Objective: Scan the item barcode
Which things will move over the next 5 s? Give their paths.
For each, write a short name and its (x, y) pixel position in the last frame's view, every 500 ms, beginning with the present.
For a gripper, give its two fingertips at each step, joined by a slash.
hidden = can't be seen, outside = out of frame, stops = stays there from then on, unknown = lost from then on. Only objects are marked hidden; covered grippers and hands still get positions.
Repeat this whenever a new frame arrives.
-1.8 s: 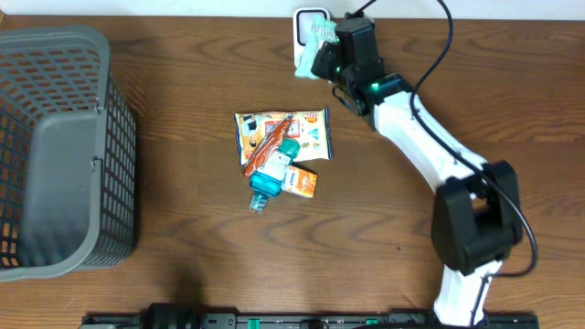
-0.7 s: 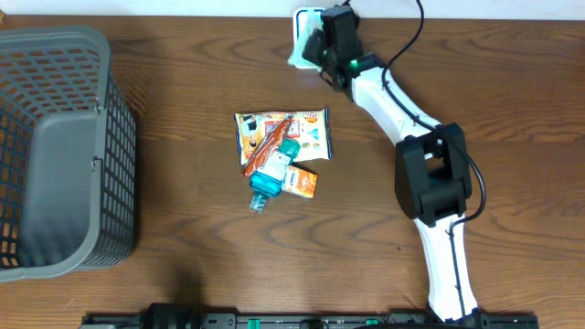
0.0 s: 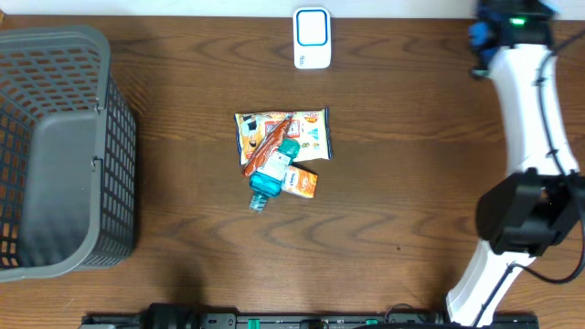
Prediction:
mint green packet: (547, 9) (569, 144) (578, 175) (581, 194) stops
robot's right gripper: (524, 59)/(524, 59) outside outside (526, 42)/(546, 86) (341, 95)/(382, 108) (274, 162)/(312, 159) (289, 179)/(320, 166) (278, 199)/(304, 180) (281, 214)/(312, 188) (285, 215)/(320, 186) (280, 213)/(315, 183)

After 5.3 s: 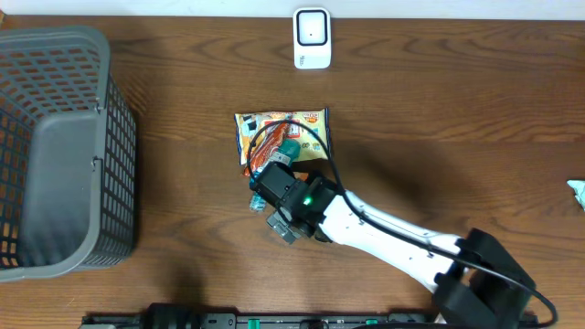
small orange tissue pack: (299, 181) (301, 182) (303, 183) hidden hidden (308, 220) (304, 202) (299, 188) (293, 202) (299, 211) (305, 211)
robot's right gripper: (285, 219)/(315, 188) (289, 226)/(316, 192) (293, 216)/(312, 186) (300, 195)/(304, 186) (328, 196)/(328, 196) (309, 209)/(309, 209) (293, 189)/(293, 189) (302, 178)/(302, 178) (292, 203)/(292, 203) (298, 211)/(298, 211) (302, 208)/(302, 208)

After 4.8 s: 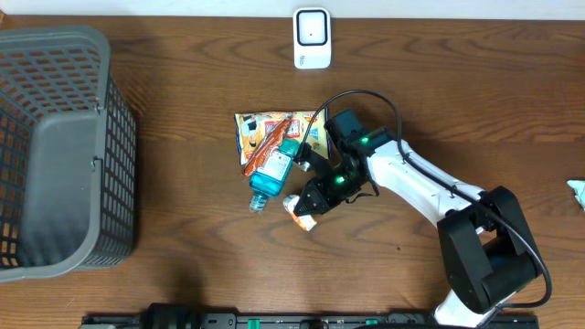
small orange tissue pack: (300, 213) (314, 209) (322, 204) (329, 199) (329, 199) (329, 199) (324, 199) (314, 193) (310, 189) stops
robot's right gripper: (298, 211)/(298, 211) (307, 209)/(318, 203) (324, 194)/(361, 187) (341, 177)/(382, 172) (333, 191)/(356, 197) (329, 193)/(350, 208) (326, 198)/(336, 206) (323, 199)/(323, 199) (319, 191)/(319, 191) stops

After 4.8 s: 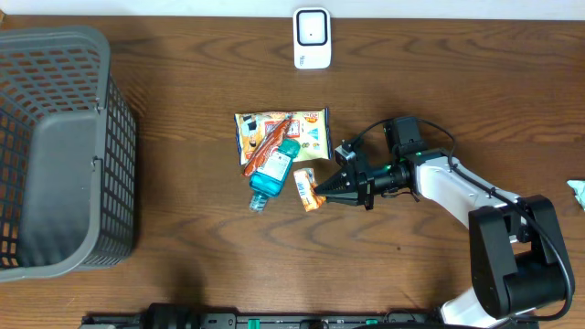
small orange tissue pack: (308, 189) (309, 189) (323, 167) (338, 111) (324, 49) (305, 16) hidden hidden hidden (561, 150) hidden
robot's right gripper: (317, 193)/(317, 193) (317, 193)/(317, 193) (327, 186)/(327, 186) (360, 105)/(360, 105) (333, 32)/(333, 32) (326, 26)/(326, 26) (366, 29)/(366, 29) (491, 79)/(491, 79) (571, 140)/(572, 141) (555, 138)/outside (510, 67)/(543, 102)

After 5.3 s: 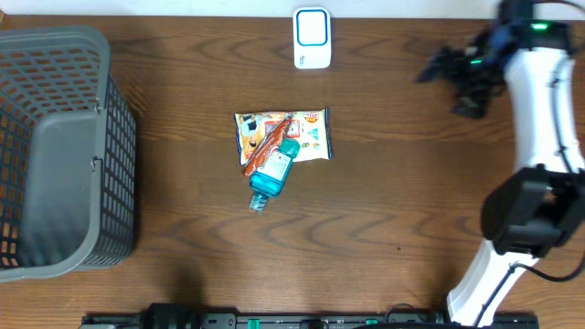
blue mouthwash bottle: (273, 173) (273, 173) (273, 173) (273, 173) (280, 173) (298, 178) (322, 185) (347, 183) (359, 181) (364, 179) (386, 175)
red-orange snack bar: (268, 145) (268, 145) (268, 145) (268, 145) (268, 147) (273, 157) (281, 172) (282, 181) stops
robot's right gripper: (410, 82)/(444, 109) (282, 152)/(323, 153) (249, 172)/(290, 169) (251, 188)/(290, 182) (264, 186)/(291, 182) (302, 204)/(327, 195) (306, 203)/(329, 194) (341, 202)/(367, 185) (339, 195)/(360, 187) (332, 208)/(332, 208) (384, 210)/(384, 210)

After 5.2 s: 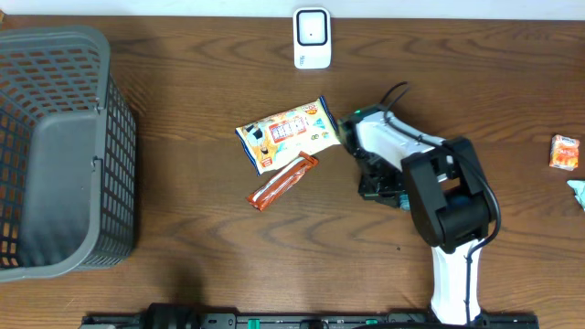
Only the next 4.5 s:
blue mouthwash bottle: (399, 171) (411, 167) (413, 167) (401, 169) (394, 171) stops
robot's right gripper: (398, 205)/(398, 205) (405, 179)/(405, 179) (434, 146)/(434, 146) (421, 152)/(421, 152) (386, 146)/(386, 146) (376, 123)/(410, 150) (366, 127)/(387, 163) (397, 145)/(399, 183) (409, 159)/(407, 191) (410, 170)/(408, 201)

